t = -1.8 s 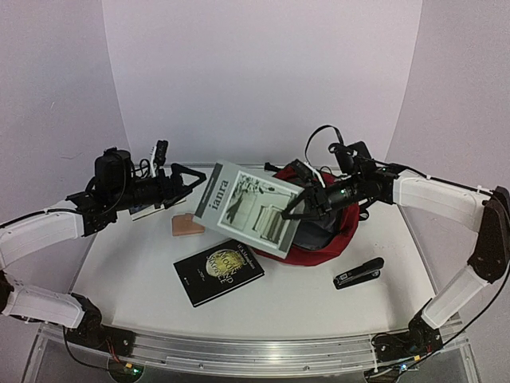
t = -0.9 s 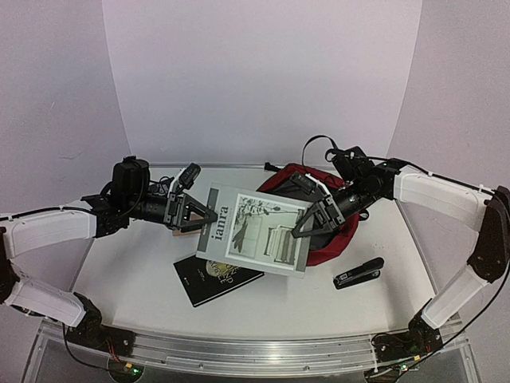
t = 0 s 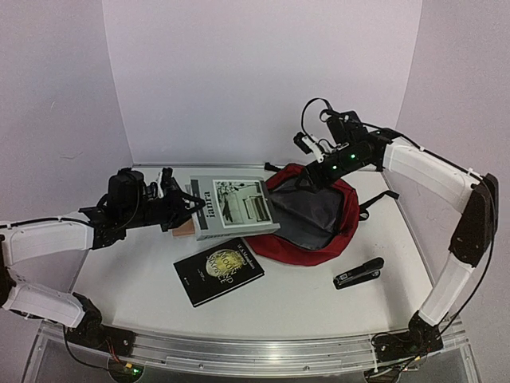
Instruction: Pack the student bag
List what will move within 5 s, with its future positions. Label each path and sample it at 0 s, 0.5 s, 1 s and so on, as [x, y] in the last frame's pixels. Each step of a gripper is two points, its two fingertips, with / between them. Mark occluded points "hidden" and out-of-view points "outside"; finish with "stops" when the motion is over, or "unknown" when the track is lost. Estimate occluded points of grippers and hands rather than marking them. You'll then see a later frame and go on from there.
grey ianra book: [232, 207] [216, 204] [215, 207] [223, 211] [240, 216] [260, 201] [269, 181] [278, 189] [287, 193] [291, 200] [289, 203]
red backpack: [301, 216] [301, 216] [301, 216] [297, 215] [292, 212] [292, 210] [288, 205] [287, 204] [287, 208] stops
left gripper: [205, 203]/[202, 212] [189, 203]/[185, 215] [188, 206]/[184, 217] [196, 210]/[191, 221] [214, 215]/[208, 227] [236, 200]/[230, 212] [247, 180]/[242, 191] [256, 188]/[250, 199] [267, 192]/[262, 203] [276, 193]/[266, 213] [271, 179]/[258, 208]
right gripper: [310, 192]/[296, 183] [304, 219]/[288, 208] [304, 222]/[293, 215] [300, 209]/[295, 206] [297, 195]/[293, 193] [297, 190]/[293, 187] [297, 186]/[294, 184] [300, 184]/[296, 182] [296, 189]/[293, 186] [294, 191]/[291, 188] [298, 193]/[294, 190]

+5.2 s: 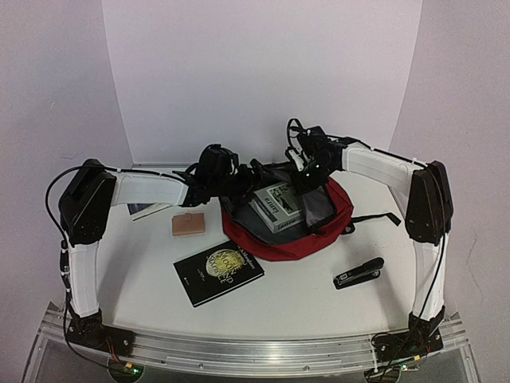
blue Nineteen Eighty-Four book: [155, 198] [155, 198] [155, 198] [155, 199] [154, 200] [150, 202] [150, 206] [157, 197] [164, 172] [187, 183] [210, 195]
left gripper: [265, 171]/[253, 200] [223, 189]/[205, 214] [177, 176]/[144, 195] [180, 199]/[170, 202] [177, 200]/[170, 202] [167, 197]/[162, 199] [160, 189]/[156, 191] [158, 172]/[153, 175] [155, 143]/[151, 146] [173, 152]/[171, 153] [191, 162]/[190, 160]
right gripper: [300, 194]/[297, 191] [305, 191]/[302, 188] [302, 196]/[292, 191] [301, 199]/[288, 198] [302, 198]/[288, 198] [300, 196]/[286, 196] [295, 192]/[282, 192] [292, 191]/[280, 191] [289, 187]/[277, 185] [262, 187]/[263, 193] [234, 187]/[250, 202]

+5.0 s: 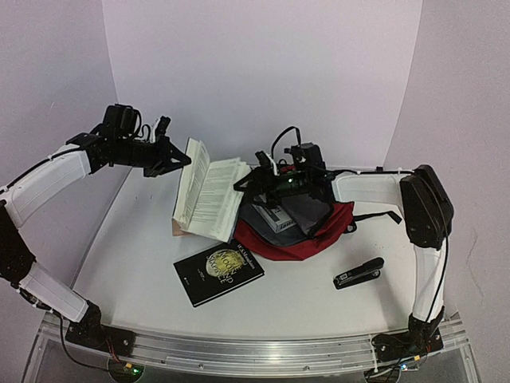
blue Nineteen Eighty-Four book: [210, 195] [220, 222] [226, 240] [228, 244] [239, 250] [258, 261] [259, 258] [261, 255] [258, 236] [246, 173] [244, 153]
left gripper: [191, 162]/[190, 160] [216, 191]/[214, 189] [231, 202]/[224, 211] [230, 192]/[217, 207] [223, 190]/[213, 197] [215, 199]/[215, 194] [223, 215]/[224, 211] [232, 232]/[232, 227] [234, 229]/[234, 225] [219, 177]/[217, 175] [217, 160]/[214, 158]
right gripper: [234, 187]/[250, 202] [232, 210]/[246, 223] [232, 226]/[242, 234] [238, 233]/[243, 238] [249, 240]/[253, 242] [268, 248]/[270, 245] [277, 225]/[278, 222] [286, 202]/[286, 198] [290, 182]/[290, 179] [283, 162]/[288, 167] [277, 162]/[283, 162]

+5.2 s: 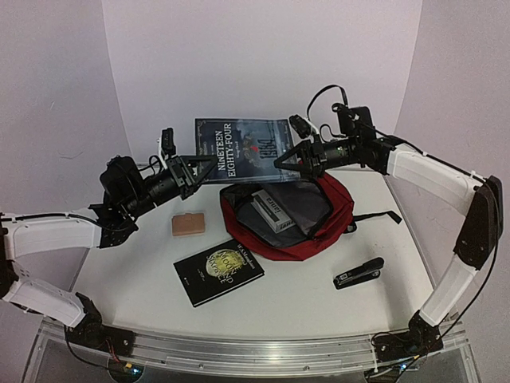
blue Nineteen Eighty-Four book: [245, 151] [248, 163] [250, 170] [234, 179] [205, 191] [202, 195] [210, 204] [231, 217] [256, 210] [264, 206] [265, 204]
left gripper: [218, 159]/[215, 156] [226, 177]/[221, 174] [231, 184]/[227, 182] [218, 190]/[214, 192] [192, 201]/[189, 208] [190, 203]/[187, 210] [200, 210]/[197, 218] [222, 222]/[219, 230] [244, 214]/[241, 222] [250, 209]/[247, 217] [252, 207]/[249, 215]
right gripper: [275, 164]/[280, 162] [277, 174]/[280, 171] [279, 181]/[282, 178] [280, 193]/[278, 188] [283, 211]/[272, 202] [287, 213]/[280, 207] [289, 207]/[285, 204] [290, 196]/[286, 193] [290, 196]/[287, 193] [288, 195]/[285, 192] [286, 194]/[283, 191]

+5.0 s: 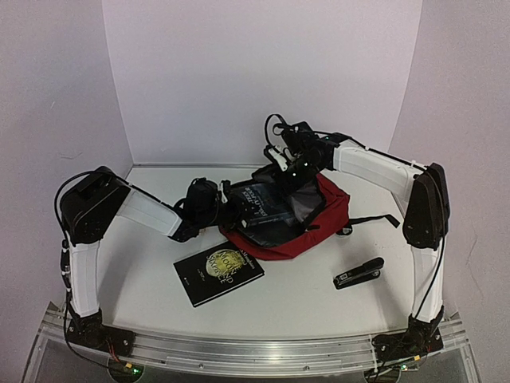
blue Nineteen Eighty-Four book: [265, 204] [277, 199] [274, 207] [281, 204] [289, 200] [293, 198] [300, 193] [300, 194] hidden hidden hidden
left gripper: [252, 207]/[249, 215] [261, 200]/[256, 213] [256, 200]/[246, 225] [257, 193]/[244, 218] [258, 184]/[242, 211] [216, 210]/[200, 237] [193, 243]/[171, 267] [182, 258]/[163, 284] [179, 267]/[164, 293] [194, 260]/[178, 284] [198, 257]/[185, 279]
right gripper: [286, 194]/[283, 191] [285, 192]/[282, 189] [285, 191]/[282, 188] [288, 190]/[285, 188] [290, 190]/[287, 188] [299, 192]/[294, 189] [294, 195]/[284, 190] [261, 224]/[256, 222] [242, 269]/[250, 270] [246, 264]/[253, 268] [249, 248]/[254, 252]

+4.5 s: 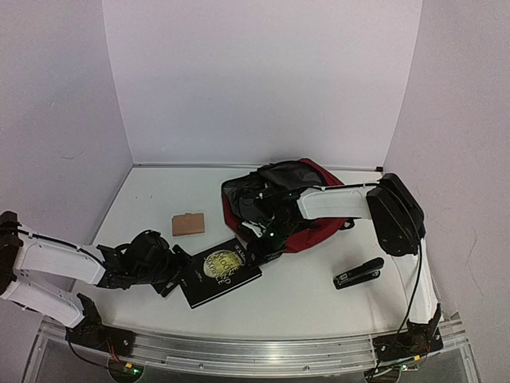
black Moon and Sixpence book: [216, 272] [219, 262] [225, 252] [236, 243] [246, 236] [246, 237] [246, 237] [248, 238] [253, 240] [256, 229] [246, 188]
left gripper: [194, 260]/[178, 284] [198, 257]/[185, 279] [206, 252]/[194, 272] [218, 244]/[207, 265] [227, 236]/[217, 257] [228, 228]/[216, 247] [228, 221]/[214, 237] [230, 223]/[219, 238] [239, 232]/[231, 240] [243, 224]/[239, 228] [233, 188]/[230, 192]
right gripper: [246, 264]/[253, 268] [249, 248]/[254, 252] [254, 234]/[258, 238] [263, 226]/[266, 230] [270, 220]/[273, 224] [271, 221]/[274, 225] [272, 222]/[275, 226] [272, 222]/[275, 226] [270, 221]/[276, 226] [270, 196]/[280, 202] [275, 144]/[283, 151]

